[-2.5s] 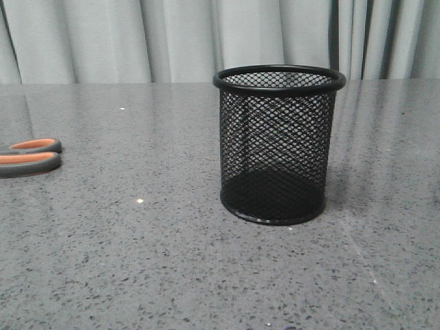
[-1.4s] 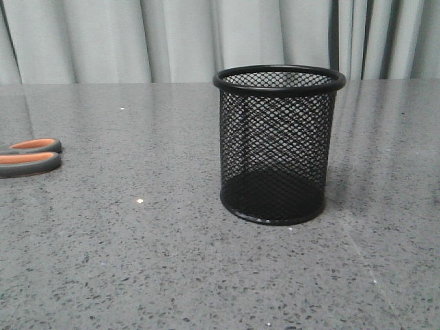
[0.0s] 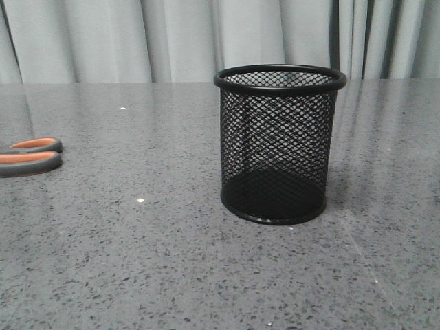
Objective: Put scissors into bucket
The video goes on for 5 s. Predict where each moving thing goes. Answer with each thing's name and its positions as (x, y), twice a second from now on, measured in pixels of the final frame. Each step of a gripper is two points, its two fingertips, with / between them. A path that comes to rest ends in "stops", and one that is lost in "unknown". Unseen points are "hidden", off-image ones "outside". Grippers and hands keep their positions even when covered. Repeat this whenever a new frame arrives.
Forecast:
grey and orange scissors: (25, 158) (25, 158) (25, 158) (25, 158) (25, 158) (25, 158) (25, 158) (25, 158) (25, 158) (26, 158) (30, 150)

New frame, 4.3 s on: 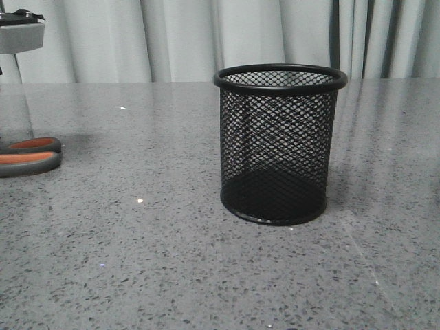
grey and orange scissors: (25, 158) (28, 159) (32, 137) (37, 105) (48, 45) hidden hidden hidden hidden hidden hidden
robot's left gripper: outside outside outside outside (30, 30)/(20, 39) outside outside outside outside outside outside

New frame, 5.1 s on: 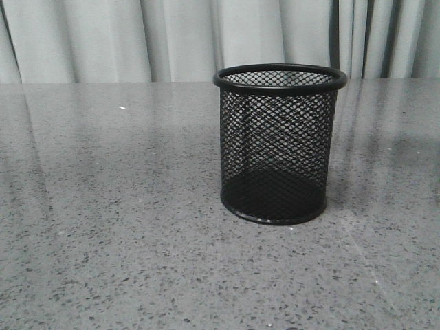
grey and orange scissors: hidden hidden (250, 3) (269, 8) (302, 20) (331, 36) (341, 45) (340, 57) (324, 77) stops

